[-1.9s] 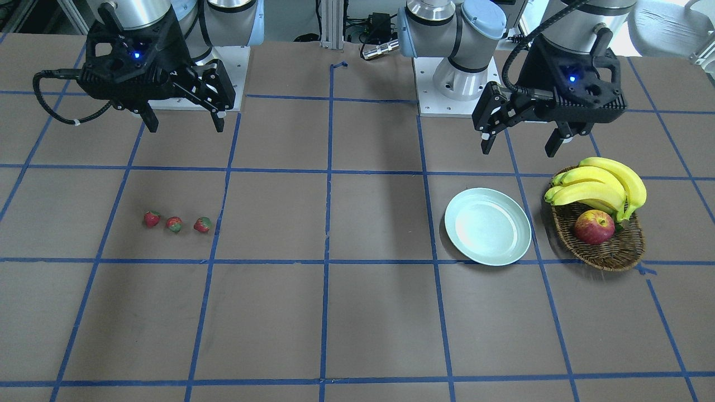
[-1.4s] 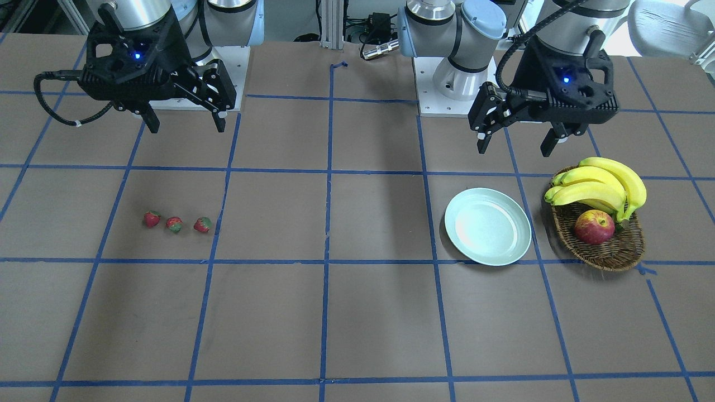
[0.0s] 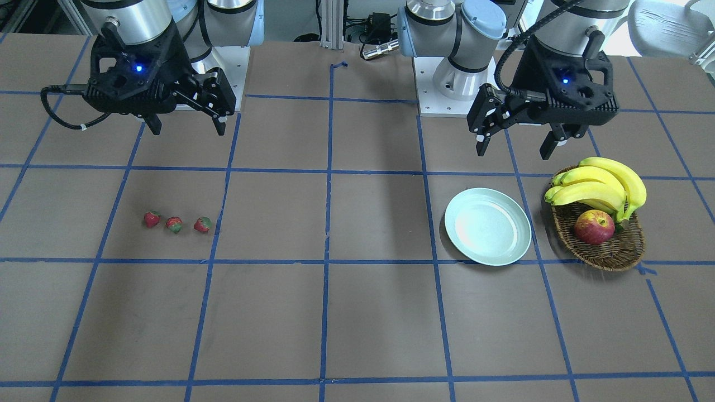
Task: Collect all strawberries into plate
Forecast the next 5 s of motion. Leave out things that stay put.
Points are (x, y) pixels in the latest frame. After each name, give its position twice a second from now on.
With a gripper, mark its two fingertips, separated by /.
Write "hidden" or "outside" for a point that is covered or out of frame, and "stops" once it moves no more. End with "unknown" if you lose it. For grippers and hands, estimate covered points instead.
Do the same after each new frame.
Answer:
small red strawberry: (152, 219) (152, 219) (152, 219) (152, 219) (152, 219) (152, 219) (153, 219) (156, 218) (193, 220) (287, 227) (341, 230)
robot's right gripper: (221, 131)/(162, 130) (225, 141)/(169, 140) (229, 186)/(180, 185) (205, 207)/(162, 210) (176, 212)/(135, 216) (165, 213)/(128, 218) (161, 216)/(138, 218) (148, 218)/(134, 219) (201, 215)/(188, 214) (303, 220)/(291, 218) (351, 227)/(339, 224)

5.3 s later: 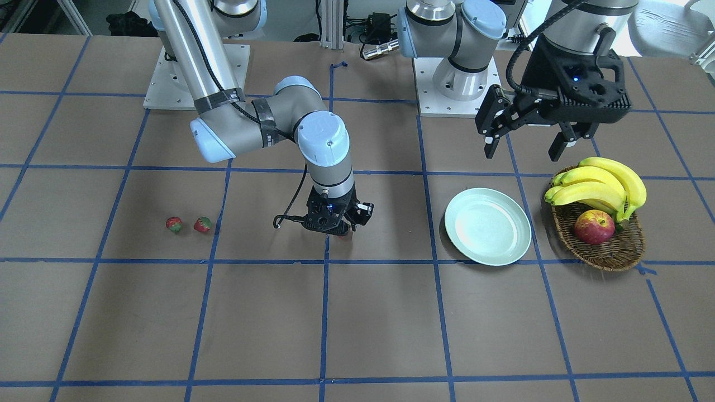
small red strawberry: (202, 224) hidden hidden (202, 224) (202, 224) (202, 224) (218, 223) (246, 219) (274, 216) (302, 216) (329, 217)
robot's left gripper: (550, 157)/(491, 155) (551, 154)/(492, 152) (533, 168)/(476, 167) (445, 210)/(396, 209) (396, 230)/(354, 230) (374, 236)/(335, 236) (359, 239)/(326, 238) (343, 236)/(333, 236) (345, 230)/(335, 230) (393, 230)/(382, 230) (473, 239)/(463, 239)
robot's right gripper: (358, 226)/(332, 221) (330, 231)/(291, 225) (257, 227)/(217, 225) (231, 224)/(193, 226) (221, 223)/(186, 224) (217, 224)/(196, 225) (216, 227)/(200, 227) (260, 223)/(244, 221) (288, 217)/(272, 214) (310, 216)/(295, 213) (368, 219)/(354, 215)

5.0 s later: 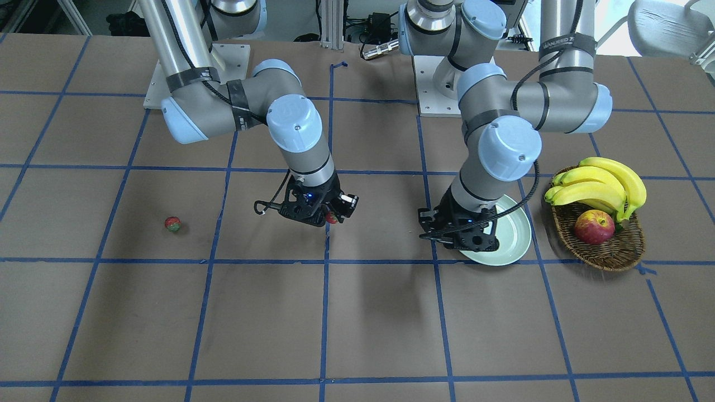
small red strawberry: (172, 224) (172, 224) (172, 224) (172, 224) (172, 224) (172, 224) (172, 224) (166, 223) (154, 221) (161, 218) (201, 215)
small red strawberry: (332, 217) (371, 218) hidden hidden hidden hidden hidden hidden hidden hidden hidden
robot's left gripper: (478, 239)/(468, 239) (497, 242)/(486, 242) (511, 238)/(476, 238) (451, 228)/(410, 226) (406, 220)/(373, 218) (402, 223)/(370, 222) (401, 222)/(370, 221) (395, 222)/(371, 221) (391, 223)/(376, 222) (427, 229)/(411, 229) (481, 230)/(465, 230)
robot's right gripper: (373, 219)/(358, 215) (396, 217)/(380, 213) (370, 222)/(334, 214) (268, 224)/(229, 220) (192, 220)/(155, 221) (189, 222)/(155, 224) (182, 223)/(168, 224) (175, 225)/(161, 226) (166, 218)/(151, 219) (164, 216)/(149, 216) (200, 214)/(186, 213)

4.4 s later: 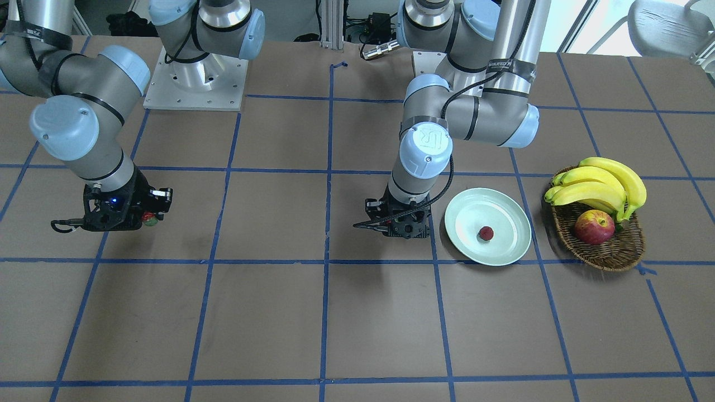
small red strawberry: (486, 233) (486, 233) (486, 233) (480, 237) (470, 243) stops
small red strawberry: (150, 219) (190, 216) (230, 212) (270, 210) (313, 209) (359, 216) (362, 221) stops
robot's left gripper: (411, 228)/(395, 227) (472, 230)/(456, 230) (490, 230)/(474, 230) (506, 228)/(472, 229) (525, 214)/(484, 215) (535, 201)/(491, 203) (529, 199)/(485, 200) (510, 198)/(466, 196) (461, 203)/(417, 199) (401, 219)/(363, 222) (380, 229)/(345, 232)
robot's right gripper: (162, 216)/(147, 216) (187, 215)/(172, 215) (243, 212)/(229, 210) (287, 212)/(274, 209) (322, 208)/(309, 204) (368, 216)/(356, 213) (372, 219)/(356, 215) (327, 206)/(287, 200) (251, 170)/(202, 166) (231, 140)/(175, 138) (224, 136)/(165, 137)

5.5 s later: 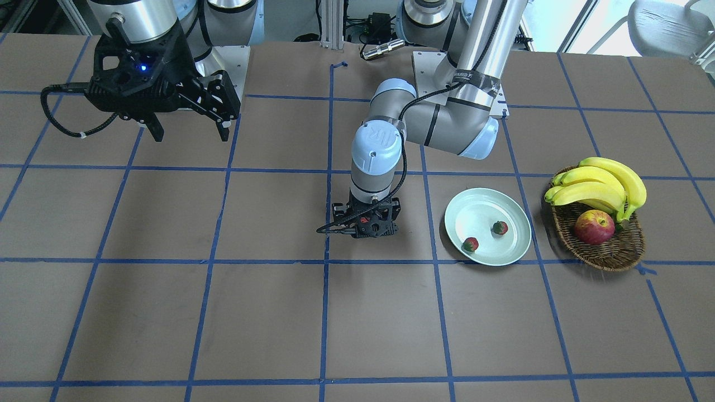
robot's left gripper: (380, 226)/(348, 229) (372, 227)/(353, 230) (374, 230)/(360, 230) (438, 234)/(424, 234) (495, 225)/(482, 225) (500, 220)/(478, 221) (496, 222)/(464, 224) (478, 182)/(439, 185) (515, 137)/(471, 139) (544, 137)/(495, 140) (548, 136)/(490, 138)

